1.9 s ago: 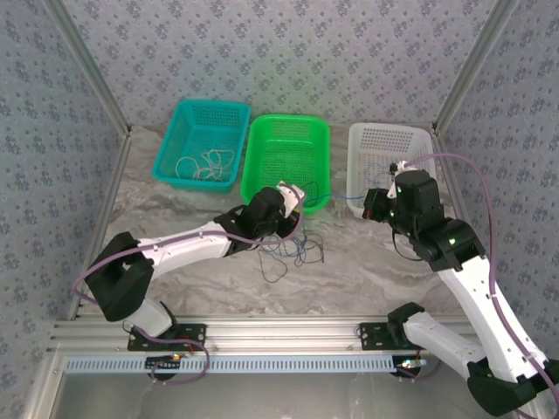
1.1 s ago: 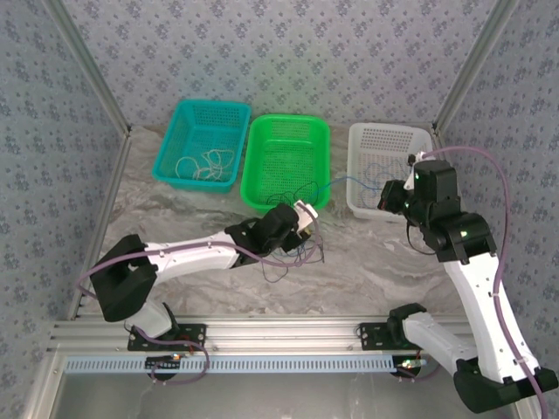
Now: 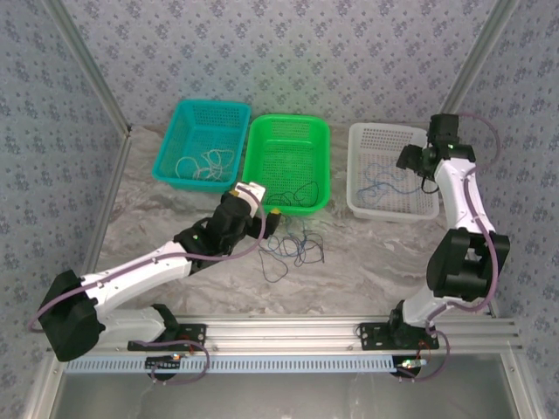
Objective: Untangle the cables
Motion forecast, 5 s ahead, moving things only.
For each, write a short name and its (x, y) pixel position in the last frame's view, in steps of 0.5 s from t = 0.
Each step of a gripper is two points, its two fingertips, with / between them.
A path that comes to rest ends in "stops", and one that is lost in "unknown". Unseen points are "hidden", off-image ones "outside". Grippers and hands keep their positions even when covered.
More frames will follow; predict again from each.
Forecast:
long black cable: (287, 253) (287, 253) (287, 253) (287, 253) (287, 251) (291, 247) (288, 234) (290, 208) (301, 164) (311, 135) (323, 117)
robot's left gripper: (243, 196)/(274, 210) (229, 198)/(260, 207) (224, 203)/(255, 210) (224, 203)/(255, 210) (222, 204)/(254, 211) (231, 204)/(261, 213) (250, 198)/(277, 210) (282, 184)/(307, 201) (293, 184)/(317, 202) (298, 191)/(321, 206) (303, 194)/(309, 197)
robot's right gripper: (405, 162)/(430, 172) (329, 195)/(351, 194) (314, 235)/(331, 234) (314, 254)/(327, 252) (324, 248)/(325, 248) (322, 206)/(323, 205) (320, 188)/(321, 188) (315, 148)/(316, 148) (327, 83)/(327, 83) (345, 9)/(346, 9) outside

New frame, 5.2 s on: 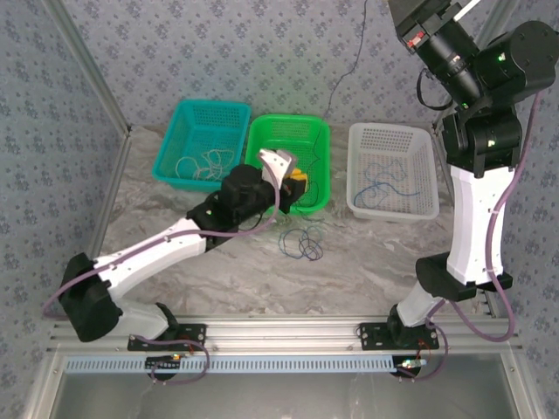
long black cable: (328, 112) (331, 115) (334, 118) (330, 111) (326, 103) (318, 91) (301, 123) (289, 164) (284, 179) (281, 185) (281, 185)
robot's left gripper: (300, 173)/(306, 177) (287, 136)/(302, 147) (314, 156)/(335, 173) (336, 141)/(348, 149) (322, 131)/(322, 132) (306, 93)/(306, 93) (295, 97)/(296, 98) (290, 144)/(291, 144) (262, 159)/(285, 164) (249, 144)/(279, 150) (238, 197)/(265, 198)
robot's right gripper: outside outside outside outside (394, 2)/(394, 2) (390, 16)/(391, 17) (327, 82)/(327, 82) (300, 145)/(301, 145) (300, 143)/(315, 148) (311, 169)/(326, 169) (322, 253)/(334, 252)

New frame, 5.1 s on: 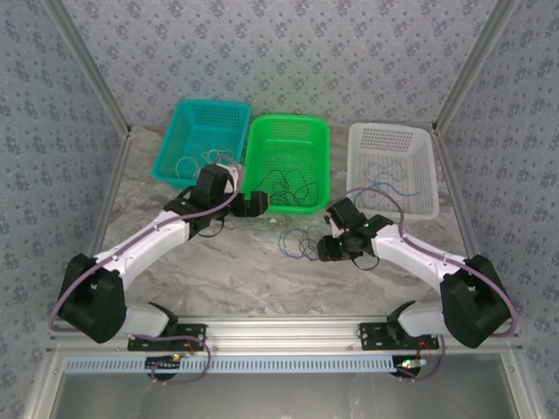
blue cable: (300, 242) (300, 242) (298, 238) (299, 234) (302, 230) (303, 230) (308, 228) (313, 227) (316, 230) (319, 233) (319, 227)
short black cable: (308, 249) (308, 249) (307, 247) (304, 241) (302, 237) (303, 237) (309, 236) (314, 234) (313, 240) (312, 246) (309, 249)
robot's left gripper: (237, 199)/(264, 199) (239, 203)/(265, 203) (238, 201)/(265, 201) (259, 199)/(283, 202) (290, 198)/(307, 207) (289, 201)/(304, 211) (299, 210)/(312, 220) (302, 211)/(315, 220) (308, 216)/(313, 219) (297, 218)/(299, 219) (291, 214)/(306, 222)
robot's right gripper: (322, 254)/(335, 252) (315, 236)/(326, 236) (315, 231)/(316, 231) (324, 208)/(325, 208) (319, 205)/(320, 205) (320, 205)/(320, 204) (320, 203)/(321, 203) (322, 202)/(322, 202) (321, 200)/(322, 200) (338, 200)/(338, 200) (331, 190)/(332, 190)

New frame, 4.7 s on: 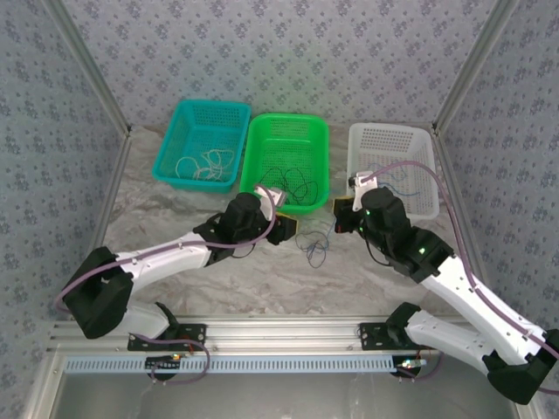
blue cable: (321, 234) (319, 222) (317, 210) (325, 198) (336, 186) (337, 182) (330, 183) (324, 184) (335, 179) (340, 172) (344, 171)
robot's left gripper: (289, 219)/(297, 223) (300, 208)/(316, 218) (318, 210)/(332, 221) (320, 218)/(328, 224) (257, 204)/(286, 208) (261, 201)/(288, 220) (286, 206)/(300, 241) (299, 202)/(307, 234) (298, 205)/(298, 206) (322, 229)/(323, 229) (340, 241)/(341, 242)
robot's right gripper: (337, 200)/(338, 200) (328, 180)/(329, 180) (326, 175)/(326, 175) (339, 163)/(339, 163) (348, 164)/(348, 164) (338, 169)/(339, 169) (335, 167)/(336, 167) (326, 169)/(326, 169) (339, 161)/(340, 161) (337, 152)/(338, 152) (339, 152)/(339, 152)

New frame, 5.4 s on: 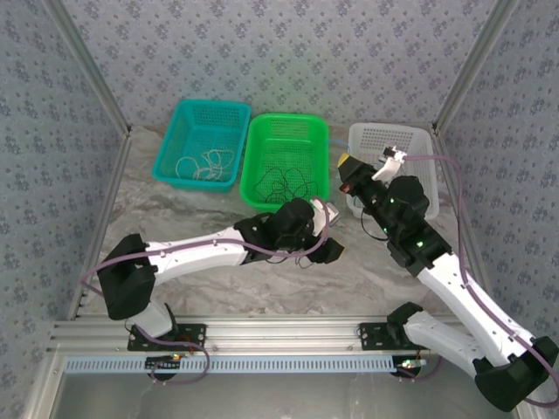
blue cable: (347, 171) (330, 184) (314, 197) (310, 201) (305, 204) (323, 203) (346, 198) (365, 190) (381, 183) (384, 184) (388, 185)
robot's left gripper: (327, 231)/(342, 247) (272, 183)/(298, 196) (307, 175)/(317, 178) (313, 168)/(316, 169) (318, 161)/(318, 161) (310, 154)/(321, 159) (260, 145)/(282, 154) (256, 163)/(279, 170) (253, 171)/(276, 177) (245, 191)/(270, 195) (237, 218)/(263, 218)
robot's right gripper: (343, 156)/(344, 156) (337, 167)/(337, 167) (327, 170)/(328, 170) (322, 173)/(323, 173) (317, 179)/(317, 179) (327, 185)/(328, 185) (361, 170)/(362, 170) (400, 140)/(401, 140) (392, 162)/(415, 169) (355, 172)/(376, 173) (301, 243)/(317, 237)

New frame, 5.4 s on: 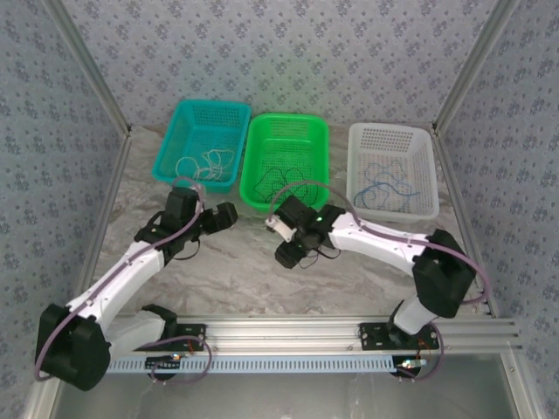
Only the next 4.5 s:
short black cable: (303, 251) (303, 251) (303, 251) (304, 253) (303, 255) (303, 243) (305, 228) (306, 222) (311, 223) (317, 225)
robot's left gripper: (207, 221)/(233, 212) (197, 228)/(222, 216) (198, 228)/(222, 216) (197, 228)/(222, 216) (200, 226)/(224, 214) (234, 209)/(257, 209) (279, 209)/(293, 222) (291, 215)/(302, 232) (307, 221)/(309, 224) (313, 225)/(313, 225)
robot's right gripper: (284, 258)/(296, 244) (279, 268)/(285, 253) (289, 268)/(294, 256) (292, 257)/(292, 257) (285, 235)/(285, 234) (293, 203)/(293, 202) (300, 189)/(300, 189) (305, 183)/(305, 183) (304, 179)/(305, 179) (317, 168)/(329, 166)

